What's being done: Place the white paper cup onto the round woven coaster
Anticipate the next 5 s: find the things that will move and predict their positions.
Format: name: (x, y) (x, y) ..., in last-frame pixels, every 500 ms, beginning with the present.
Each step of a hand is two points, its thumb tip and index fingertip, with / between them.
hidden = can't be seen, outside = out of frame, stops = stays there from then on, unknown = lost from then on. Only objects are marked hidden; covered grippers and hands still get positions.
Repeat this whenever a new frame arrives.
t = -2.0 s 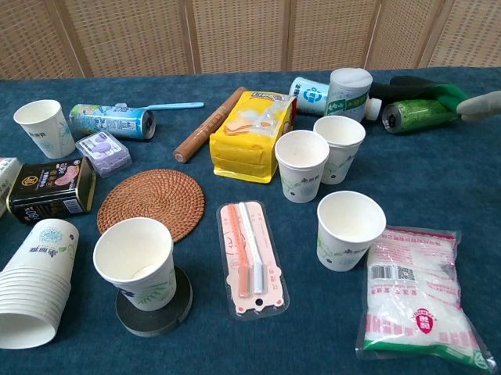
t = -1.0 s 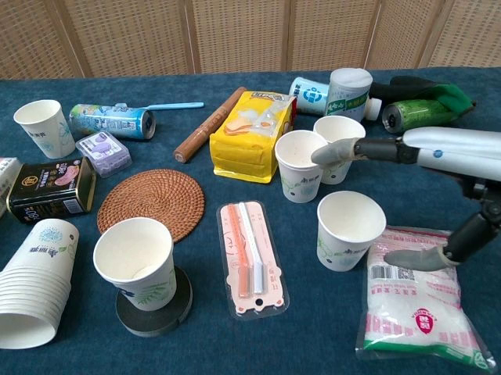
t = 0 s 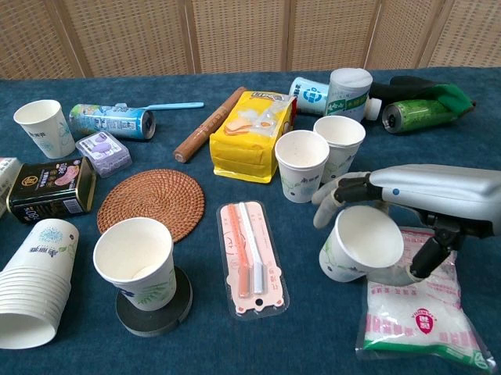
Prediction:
white paper cup with blue flower print: (361, 243) (369, 238) (359, 229) (312, 205) (258, 191) (210, 186) (186, 184) (174, 181) (168, 186) (160, 195) (154, 195)
right robot hand: (366, 276)/(316, 225) (368, 266)/(333, 232) (359, 261)/(318, 227) (308, 237)/(266, 205) (253, 222)/(214, 195) (207, 213)/(175, 190) (182, 209)/(153, 191) (165, 203)/(142, 187) (159, 207)/(137, 191) (150, 215)/(125, 197) (144, 214)/(121, 197)

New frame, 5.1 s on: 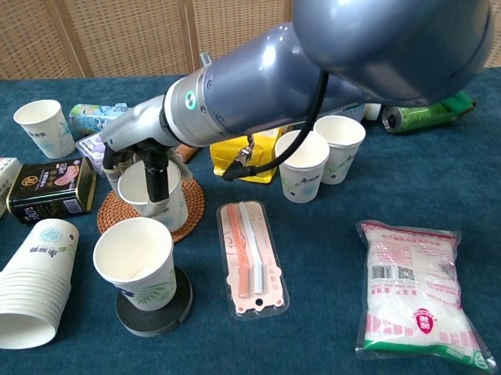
right robot hand: (142, 214)/(120, 197) (144, 216)/(116, 197) (147, 212)/(106, 179) (138, 189)/(94, 142) (165, 135)/(123, 81) (220, 69)/(182, 14) (293, 33)/(258, 0) (385, 33)/(356, 2) (467, 63)/(450, 8) outside outside

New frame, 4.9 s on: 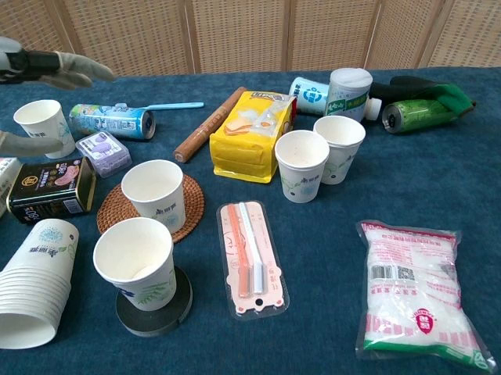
white paper cup with blue flower print: (156, 195) (156, 195) (156, 195) (156, 195) (156, 195) (155, 193) (149, 187) (128, 175) (129, 178) (137, 180) (137, 180)
white paper cup with green fern print: (137, 263) (137, 263) (145, 259) (146, 265) stops
left robot hand: (62, 145)/(114, 77) (123, 202)/(179, 141) (139, 206)/(185, 153) (141, 201)/(186, 144) (148, 205)/(192, 146) (146, 204)/(188, 159) (140, 196)/(176, 160) (120, 180)/(151, 147) (120, 185)/(153, 145) (114, 182)/(157, 122) (90, 147)/(132, 76)

